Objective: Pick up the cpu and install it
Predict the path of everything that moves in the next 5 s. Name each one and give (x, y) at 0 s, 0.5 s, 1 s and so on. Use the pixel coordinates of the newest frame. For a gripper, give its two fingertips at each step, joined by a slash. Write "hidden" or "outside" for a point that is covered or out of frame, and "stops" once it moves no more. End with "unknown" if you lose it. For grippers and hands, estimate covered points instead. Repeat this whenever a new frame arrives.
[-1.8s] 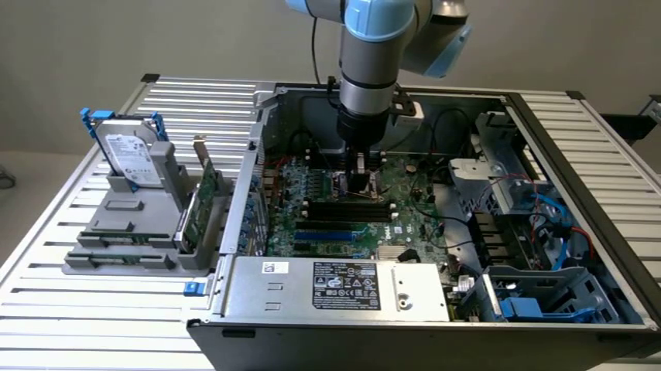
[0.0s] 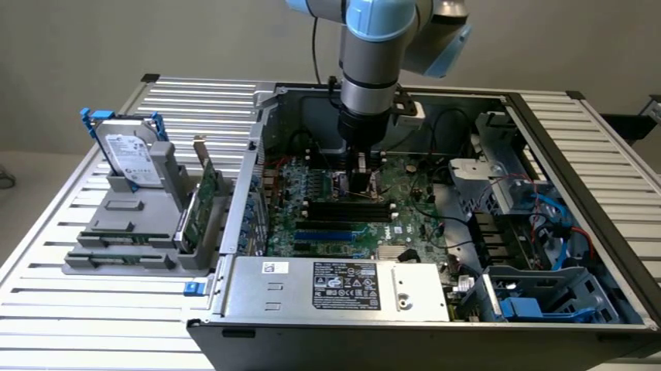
gripper: (354, 196)/(352, 175) (354, 195)/(352, 174) (354, 194)/(352, 173) (354, 191)/(352, 170) (354, 184)/(353, 171) (366, 170)/(366, 169) (359, 170)/(359, 170) (351, 170)/(351, 170) (343, 169)/(343, 169) (335, 168)/(335, 168) (330, 166)/(330, 166)

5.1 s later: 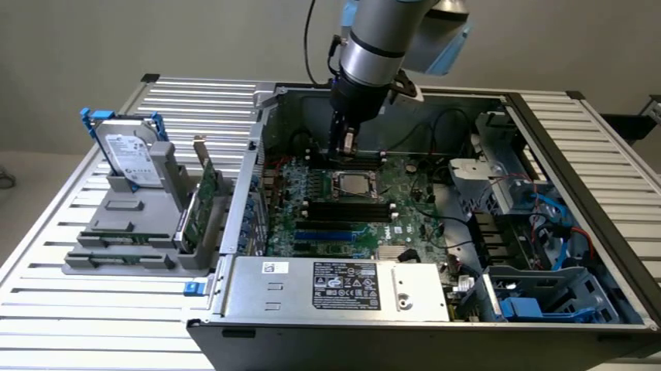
gripper: (330, 166)/(330, 166) (330, 166)/(330, 166) (330, 166)/(330, 166) (329, 166)/(329, 166) (331, 166)/(331, 165) (340, 160)/(340, 160) (353, 160)/(353, 160) (363, 160)/(363, 160) (370, 161)/(370, 161) (378, 162)/(378, 162) (387, 163)/(387, 162)

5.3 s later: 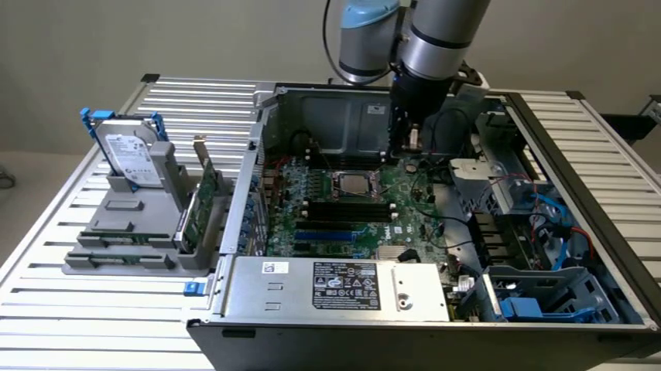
metal CPU socket load plate: (385, 177) (385, 177) (385, 177) (385, 177) (385, 177) (385, 177) (385, 177) (379, 177) (369, 179) (356, 182) (356, 182)
gripper: (392, 163)/(392, 163) (400, 163)/(399, 163) (409, 164)/(409, 163) (418, 164)/(418, 164) (417, 167)/(417, 167) (414, 168)/(414, 168) (405, 168)/(405, 168) (395, 167)/(394, 167) (383, 165)/(383, 165) (374, 164)/(374, 164) (362, 165)/(362, 165)

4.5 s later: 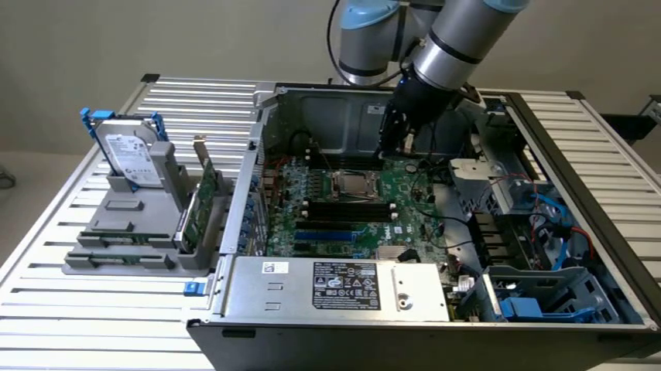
gripper: (374, 164)/(374, 164) (362, 165)/(362, 165) (350, 167)/(350, 167) (341, 171)/(341, 170) (339, 173)/(339, 173) (338, 175)/(338, 174) (337, 176)/(337, 175) (336, 177)/(336, 177) stops

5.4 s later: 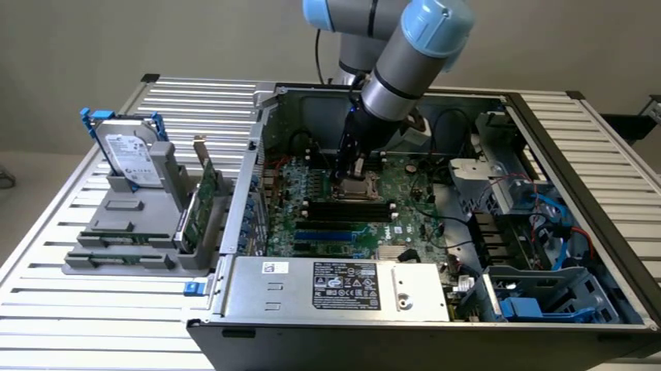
gripper: (335, 181)/(335, 181) (335, 182)/(335, 182) (335, 181)/(335, 181) (335, 179)/(335, 179) (333, 176)/(333, 176) (324, 174)/(324, 174) (315, 172)/(315, 171) (310, 165)/(310, 165) stops

